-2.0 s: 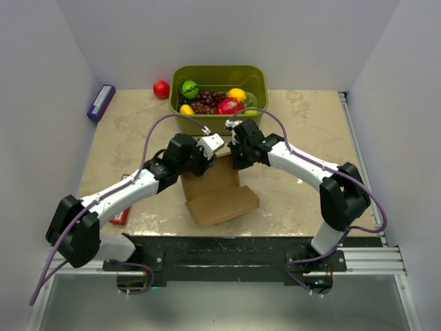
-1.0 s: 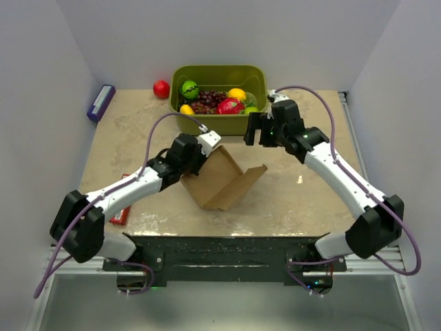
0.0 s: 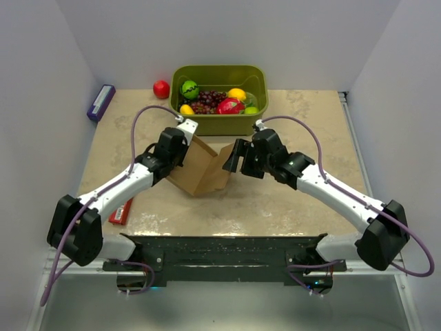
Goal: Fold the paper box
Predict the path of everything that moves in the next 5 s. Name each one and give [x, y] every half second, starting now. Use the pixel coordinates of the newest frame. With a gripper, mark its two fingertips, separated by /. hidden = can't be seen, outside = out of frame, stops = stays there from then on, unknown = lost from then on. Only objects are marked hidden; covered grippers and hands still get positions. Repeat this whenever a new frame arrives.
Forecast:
brown cardboard box: [202, 168] [207, 168] [212, 164] [218, 163] [218, 182] [218, 194] [219, 197] [223, 196] [223, 188] [222, 174] [223, 173]
robot's left gripper: [178, 151]/[178, 151] [173, 147]/[180, 150] [173, 136]/[194, 147] [173, 116]/[196, 129] [201, 134]/[206, 156] [209, 151]/[210, 168] [215, 160]/[216, 168] [213, 161]/[213, 162] [211, 162]/[211, 162] [202, 153]/[202, 153] [201, 153]/[201, 153]
robot's right gripper: [224, 167]/[241, 171] [234, 168]/[234, 168] [235, 158]/[235, 158] [242, 149]/[242, 149] [243, 165]/[243, 165] [239, 176]/[239, 175] [240, 176]/[240, 176] [242, 174]/[242, 174] [239, 168]/[253, 159] [251, 150]/[272, 147] [249, 144]/[268, 146]

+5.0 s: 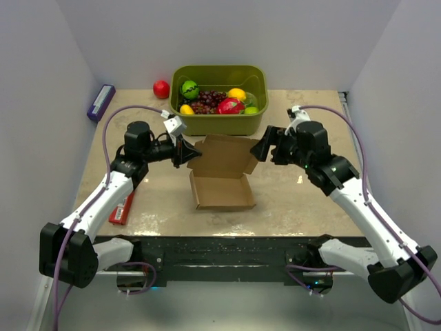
brown cardboard box: [223, 173] [223, 174] [223, 174] [227, 174] [231, 170] [226, 174] [223, 177] [226, 177] [232, 171] [236, 163] [236, 159]
robot's left gripper: [201, 152]/[201, 152] [202, 153]/[202, 153] [203, 154]/[203, 154] [199, 150]/[204, 157] [192, 148]/[202, 159] [183, 147]/[194, 156] [191, 146]/[196, 152] [198, 151]/[198, 151] [203, 150]/[203, 150] [211, 140]/[211, 140] [216, 139]/[216, 139]
robot's right gripper: [252, 149]/[271, 151] [255, 153]/[270, 152] [255, 156]/[263, 154] [260, 156]/[260, 156] [261, 157]/[261, 157] [258, 157]/[258, 157] [256, 159]/[256, 158] [257, 158]/[257, 158] [259, 155]/[259, 155] [262, 141]/[262, 141] [265, 145]/[265, 145]

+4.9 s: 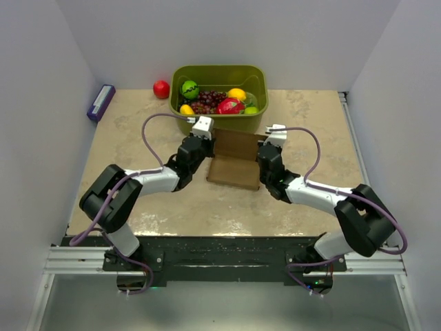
brown cardboard box: [236, 159] [238, 161] [240, 170] [243, 176] [244, 181] [243, 181] [243, 181] [243, 181] [243, 182] stops
robot's left gripper: [216, 138]/[216, 138] [217, 148]/[217, 148] [220, 159]/[220, 159] [220, 164]/[220, 164] [211, 178]/[216, 180] [200, 180]/[213, 188] [211, 155]/[224, 163] [233, 168]/[241, 173] [232, 175]/[240, 180] [230, 181]/[238, 185] [228, 186]/[235, 190]
robot's right gripper: [265, 144]/[265, 144] [266, 150]/[266, 150] [259, 161]/[273, 164] [256, 170]/[279, 172] [246, 160]/[269, 161] [241, 171]/[260, 172] [242, 172]/[261, 173] [245, 178]/[261, 178] [245, 184]/[258, 184] [244, 189]/[257, 188] [244, 193]/[256, 193]

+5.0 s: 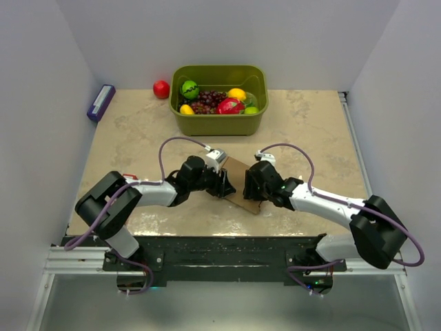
brown cardboard box: [240, 185] [240, 185] [240, 185] [240, 185] [237, 185] [230, 185] [228, 187] [226, 193] [227, 193] [226, 191] [227, 190]
robot's left gripper: [228, 185]/[235, 190] [226, 183]/[237, 189] [216, 154]/[231, 162] [203, 146]/[217, 154] [202, 149]/[216, 157] [200, 149]/[215, 157] [193, 153]/[207, 157] [192, 164]/[205, 165] [194, 179]/[206, 178] [204, 186]/[211, 183] [210, 184]/[212, 183]
robot's right gripper: [244, 193]/[256, 193] [243, 192]/[258, 192] [257, 173]/[279, 177] [255, 192]/[273, 199] [254, 190]/[263, 195] [251, 189]/[256, 191] [251, 190]/[254, 192] [254, 191]/[254, 191] [254, 192]/[254, 192] [253, 189]/[254, 189] [254, 184]/[257, 185]

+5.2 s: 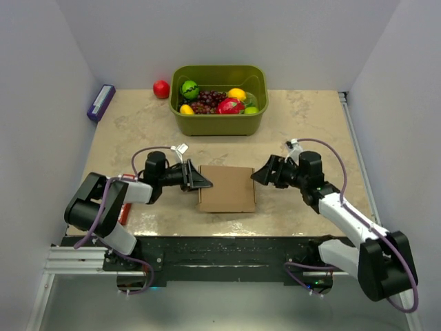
brown cardboard box: [227, 189] [226, 192] [222, 196] [221, 200] [219, 206] [220, 203] [226, 198] [231, 192] [229, 189] [223, 188] [221, 188]
robot's left gripper: [210, 186]/[212, 184] [209, 191]/[210, 188] [204, 195]/[205, 191] [203, 204]/[203, 197] [202, 207]/[202, 200] [201, 207]/[201, 198] [203, 196]/[203, 184] [186, 169]/[197, 167] [184, 158]/[197, 168] [188, 162]/[197, 170] [194, 167]/[197, 170]
robot's right gripper: [251, 176]/[265, 178] [227, 183]/[245, 167] [216, 214]/[229, 191] [218, 226]/[225, 203] [223, 213]/[227, 199] [225, 211]/[227, 201] [229, 207]/[232, 199] [238, 197]/[242, 190] [228, 191]/[232, 184] [224, 193]/[227, 186] [221, 192]/[224, 185]

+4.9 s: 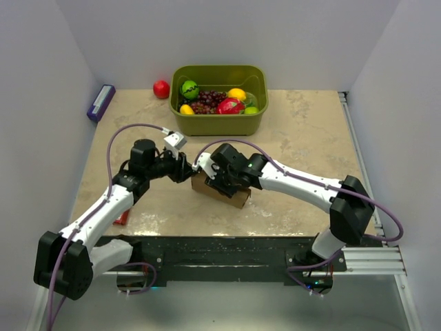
brown cardboard box: [221, 188] [223, 187] [225, 185] [225, 182] [226, 180] stops
robot's right gripper: [222, 192]/[225, 185] [221, 193]/[226, 184] [230, 181]/[249, 167] [256, 172]/[270, 167] [254, 159]/[264, 156] [253, 160]/[258, 158] [254, 161]/[257, 161] [252, 163]/[261, 160] [254, 161]/[260, 159] [254, 159]/[256, 159] [254, 160]/[254, 160]

